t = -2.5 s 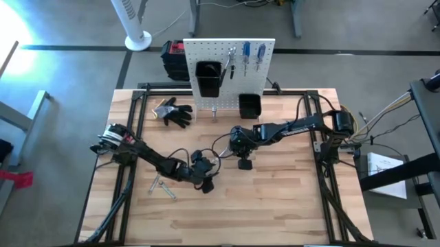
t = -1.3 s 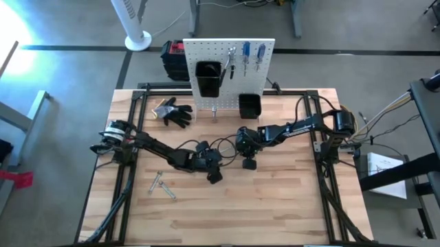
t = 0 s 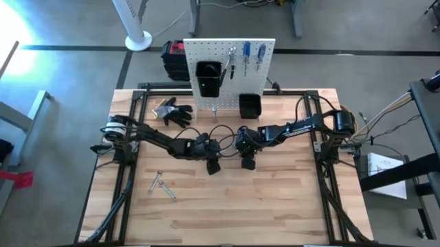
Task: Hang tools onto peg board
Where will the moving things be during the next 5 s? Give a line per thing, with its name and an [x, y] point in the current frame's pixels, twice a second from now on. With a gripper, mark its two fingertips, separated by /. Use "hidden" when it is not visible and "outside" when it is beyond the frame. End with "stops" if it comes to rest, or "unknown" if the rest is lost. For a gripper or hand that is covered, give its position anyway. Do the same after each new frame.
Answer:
silver wrench: [228, 152] [228, 152] [228, 152] [229, 153] [229, 155] [229, 156] [231, 157] [234, 157] [236, 158] stops
robot's left gripper: [216, 153]/[218, 159] [217, 157]/[218, 159] [218, 160]/[218, 160] [218, 161]/[218, 161] [217, 161]/[217, 161] [218, 161]/[218, 161] [215, 156]/[215, 156] [222, 157]/[222, 157] [226, 162]/[226, 162] stops
robot's right gripper: [240, 157]/[240, 154] [240, 156]/[240, 154] [239, 157]/[240, 155] [236, 154]/[237, 148] [232, 163]/[233, 155] [232, 158]/[232, 158] [238, 154]/[238, 154] [241, 152]/[241, 152] [245, 153]/[245, 153] [252, 156]/[252, 152] [248, 157]/[252, 153]

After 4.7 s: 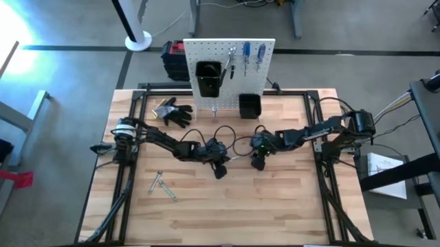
robot's left gripper: [226, 162]/[226, 162] [225, 162]/[225, 162] [225, 161]/[225, 161] [226, 161]/[226, 161] [223, 160]/[223, 161] [231, 149]/[232, 157] [238, 159]/[238, 165] [241, 159]/[241, 165] [237, 162]/[237, 162] [239, 160]/[239, 162] [242, 161]/[241, 161]
robot's right gripper: [250, 158]/[253, 151] [249, 157]/[252, 154] [248, 159]/[250, 158] [248, 160]/[248, 160] [250, 158]/[250, 158] [254, 156]/[254, 156] stops

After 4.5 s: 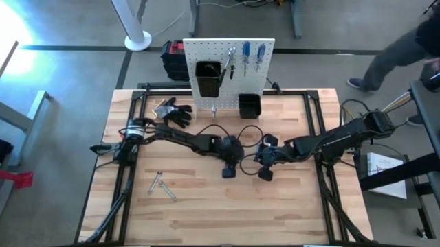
silver wrench: [236, 156] [236, 155] [237, 153] [231, 146] [225, 142] [222, 144] [219, 145] [220, 148] [219, 145] [216, 134] [214, 126]
robot's left gripper: [239, 160]/[239, 162] [242, 161]/[241, 161] [244, 158]/[244, 158] [239, 151]/[239, 151] [229, 147]/[229, 147] [226, 149]/[226, 149] [224, 150]/[224, 150] [226, 152]/[226, 152] [226, 153]/[226, 153] [217, 155]/[217, 156] [215, 153]/[215, 154]
robot's right gripper: [255, 160]/[255, 160] [254, 159]/[254, 159] [254, 154]/[255, 151] [259, 141]/[263, 134] [259, 147]/[260, 141] [239, 154]/[241, 147] [229, 149]/[231, 142] [220, 151]/[220, 148] [218, 147]/[218, 147] [218, 132]/[218, 132] [214, 130]/[214, 130]

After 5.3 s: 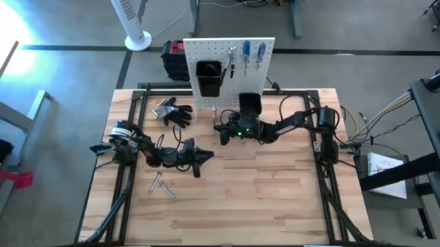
silver wrench: [214, 124] [213, 124] [213, 125] [213, 124] [214, 121] [214, 117] [214, 114] stops
robot's left gripper: [214, 153]/[214, 155] [213, 153]/[213, 155] [213, 153]/[213, 155] [213, 153]/[213, 155] [213, 153]/[213, 155] [213, 153]/[213, 154] [213, 152]/[213, 153] [212, 141]/[212, 142] [219, 126]/[220, 127] [215, 114]/[216, 115] [215, 125]/[216, 126]
robot's right gripper: [214, 127]/[214, 127] [216, 127]/[216, 127] [215, 129]/[215, 129] [214, 128]/[214, 128] [216, 125]/[216, 125] [217, 124]/[218, 123] [216, 133]/[219, 131] [221, 148]/[223, 145] [251, 128]/[252, 127] [269, 118]/[270, 117] [263, 128]/[264, 127]

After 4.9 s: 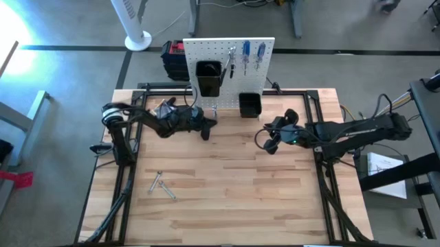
silver wrench: [155, 183] hidden hidden hidden hidden hidden [164, 178] [164, 177] hidden hidden hidden
robot's left gripper: [217, 121]/[217, 122] [200, 149]/[201, 150] [169, 167]/[170, 168] [154, 184]/[159, 187] [148, 188]/[153, 192] [152, 190]/[153, 191] [157, 183]/[158, 183] [168, 179]/[168, 179] stops
robot's right gripper: [264, 127]/[265, 125] [262, 131]/[263, 129] [259, 130]/[260, 129] [258, 131]/[258, 129] [256, 130]/[257, 128] [256, 130]/[257, 129] [255, 129]/[256, 128] [249, 135]/[249, 134] [233, 150]/[234, 145] [234, 147]/[235, 143] [235, 147]/[235, 143]

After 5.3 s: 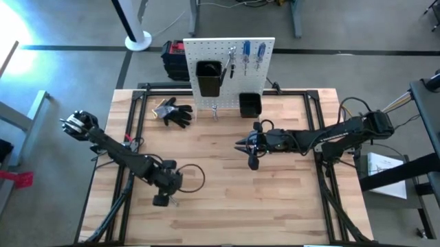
silver wrench: [169, 196] [169, 197] hidden hidden hidden hidden hidden hidden [184, 186] [184, 182] [184, 180]
robot's left gripper: [174, 187]/[173, 188] [173, 191]/[170, 197] [173, 195]/[171, 199] [169, 200]/[167, 203] [170, 199]/[170, 200] [184, 189]/[184, 190] [190, 180]/[190, 180] [175, 178]/[175, 178] [171, 175]/[171, 175] stops
robot's right gripper: [235, 147]/[236, 144] [235, 148]/[236, 144] [235, 147]/[236, 144] [235, 147]/[236, 144] [234, 146]/[235, 143] [235, 146]/[235, 144] [225, 163]/[226, 159] [196, 179]/[196, 173] [191, 193]/[191, 187] [201, 185]/[201, 184] [196, 185]/[196, 182]

